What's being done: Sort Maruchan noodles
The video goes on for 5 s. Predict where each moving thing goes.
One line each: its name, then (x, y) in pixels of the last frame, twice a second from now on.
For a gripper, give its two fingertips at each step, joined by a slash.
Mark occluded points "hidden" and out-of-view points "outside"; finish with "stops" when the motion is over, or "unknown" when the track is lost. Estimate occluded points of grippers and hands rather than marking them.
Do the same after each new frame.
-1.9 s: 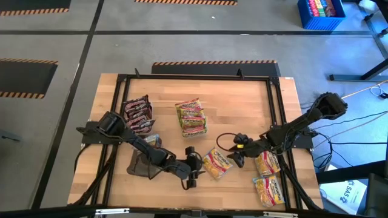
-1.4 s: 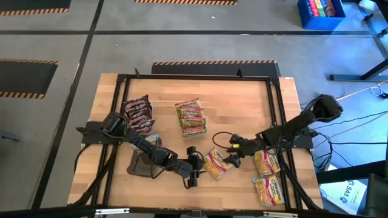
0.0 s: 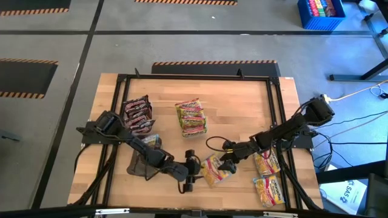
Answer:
yellow Maruchan noodle packet: (215, 169) (216, 170) (215, 172) (214, 174) (214, 174) (209, 171) (205, 170) (204, 169) (206, 168) (201, 168) (198, 162)
robot's left gripper: (204, 168)/(204, 176) (202, 172)/(202, 179) (205, 167)/(205, 174) (205, 166)/(205, 174) (196, 172)/(195, 180) (197, 161)/(197, 169) (202, 157)/(203, 168) (204, 160)/(204, 170) (204, 162)/(204, 168) (199, 163)/(199, 169) (195, 158)/(195, 165)
robot's right gripper: (217, 168)/(219, 161) (221, 168)/(225, 161) (216, 172)/(220, 164) (212, 173)/(213, 166) (213, 174)/(213, 170) (211, 168)/(210, 164) (207, 170)/(206, 165) (206, 171)/(204, 165) (205, 169)/(204, 163) (223, 170)/(221, 161) (220, 162)/(220, 153)

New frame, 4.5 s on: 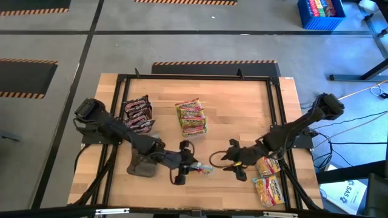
yellow Maruchan noodle packet: (201, 168) (198, 162) (199, 162) (200, 163) (201, 163) (193, 158) (193, 159) (193, 159) (194, 159) (195, 158) (187, 158)
robot's left gripper: (199, 163)/(199, 169) (195, 158)/(195, 165) (201, 156)/(201, 163) (201, 160)/(201, 167) (193, 157)/(193, 165) (182, 151)/(183, 162) (194, 157)/(193, 168) (199, 151)/(198, 162) (195, 151)/(196, 161) (195, 154)/(195, 159) (186, 154)/(186, 160)
robot's right gripper: (223, 170)/(221, 161) (220, 162)/(220, 153) (207, 169)/(206, 154) (202, 174)/(201, 161) (200, 168)/(200, 162) (196, 162)/(196, 156) (195, 163)/(195, 158) (195, 162)/(195, 157) (196, 162)/(196, 157) (195, 163)/(195, 157) (202, 168)/(201, 157)

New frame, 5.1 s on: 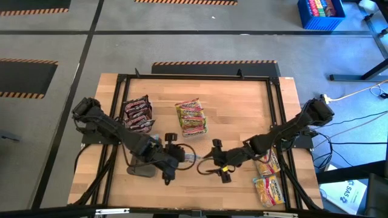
yellow Maruchan noodle packet: (185, 158) (164, 158) (148, 153) (149, 152) (151, 150) (152, 149) (151, 149) (152, 152) (154, 157) stops
robot's left gripper: (183, 154)/(182, 159) (162, 155)/(162, 161) (145, 151)/(145, 156) (145, 148)/(146, 153) (150, 148)/(152, 152) (153, 146)/(155, 151) (152, 146)/(153, 151) (150, 144)/(152, 151) (153, 138)/(155, 145) (168, 163)/(167, 172) (176, 169)/(174, 177)
robot's right gripper: (205, 171)/(203, 159) (210, 172)/(208, 163) (210, 173)/(209, 163) (209, 173)/(208, 163) (208, 173)/(207, 163) (208, 173)/(207, 164) (208, 173)/(207, 164) (208, 173)/(207, 164) (208, 173)/(206, 164) (213, 176)/(211, 167) (235, 178)/(234, 169)

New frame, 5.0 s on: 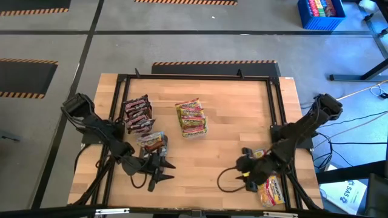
yellow Maruchan noodle packet: (267, 162) (266, 163) (254, 163) (233, 166) (226, 168) (226, 169) (228, 169) (229, 169) (226, 171) (223, 173) (214, 175)
robot's left gripper: (176, 169)/(174, 177) (176, 169)/(175, 177) (176, 168)/(175, 176) (177, 166)/(176, 174) (193, 175)/(192, 184) (215, 174)/(215, 183) (217, 170)/(217, 178) (217, 168)/(217, 176) (217, 167)/(217, 175) (209, 170)/(209, 178) (192, 173)/(191, 182)
robot's right gripper: (235, 178)/(234, 169) (263, 170)/(268, 164) (253, 170)/(256, 163) (230, 176)/(231, 168) (229, 173)/(229, 165) (234, 166)/(236, 159) (234, 166)/(237, 161) (229, 169)/(233, 163) (224, 173)/(226, 166) (221, 173)/(222, 170) (214, 172)/(214, 169)

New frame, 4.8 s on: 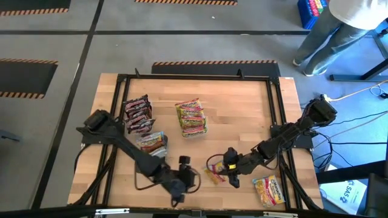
yellow Maruchan noodle packet: (218, 173) (208, 178) (201, 179) (198, 179) (200, 179) (205, 179) (208, 174) stops
robot's left gripper: (197, 175)/(196, 184) (194, 174)/(193, 183) (196, 172)/(195, 181) (198, 173)/(197, 182) (197, 177)/(196, 181) (198, 177)/(198, 181) (203, 172)/(204, 176) (203, 172)/(203, 176) (203, 170)/(204, 175) (204, 171)/(204, 176) (195, 160)/(198, 168)
robot's right gripper: (218, 173)/(218, 170) (207, 181)/(207, 177) (203, 182)/(202, 178) (200, 182)/(200, 178) (207, 188)/(205, 179) (226, 182)/(227, 172) (221, 177)/(221, 167) (218, 177)/(219, 164) (211, 179)/(210, 165) (207, 178)/(207, 172) (207, 176)/(207, 171)

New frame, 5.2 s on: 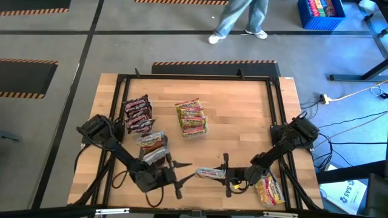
yellow Maruchan noodle packet: (154, 157) (154, 157) (154, 157) (154, 157) (154, 157) (154, 157) (154, 157) (154, 156) (155, 150) (156, 144) (155, 142)
yellow Maruchan noodle packet: (211, 173) (204, 177) (202, 177) (202, 177) (202, 177) (194, 175) (175, 172) (156, 167) (154, 159) (156, 151) (156, 149)
dark translucent plastic bin: (151, 155) (151, 155) (151, 155) (151, 155) (151, 155) (151, 155) (151, 155) (151, 155) (152, 149) (152, 142) (152, 142)
yellow Maruchan noodle packet: (150, 141) (150, 141) (150, 141) (150, 141) (150, 141) (150, 141) (150, 141) (150, 141) (150, 136) (150, 130) (150, 130)
bin of dark brown Maruchan packets: (138, 116) (138, 116) (138, 116) (138, 116) (138, 116) (138, 116) (138, 116) (138, 116) (138, 112) (138, 107) (138, 107)
robot's left gripper: (193, 163)/(196, 172) (194, 192)/(191, 201) (192, 183)/(190, 192) (199, 171)/(198, 183) (201, 172)/(200, 181) (198, 178)/(198, 180) (175, 174)/(175, 176) (153, 167)/(153, 168) (153, 158)/(154, 160) (153, 151)/(154, 153) (153, 147)/(153, 148)
robot's right gripper: (207, 177)/(207, 172) (203, 180)/(202, 176) (201, 181)/(201, 177) (200, 180)/(200, 176) (200, 180)/(200, 175) (201, 186)/(200, 176) (209, 192)/(206, 178) (209, 192)/(206, 177) (209, 192)/(206, 177) (204, 186)/(203, 172) (174, 171)/(173, 157)

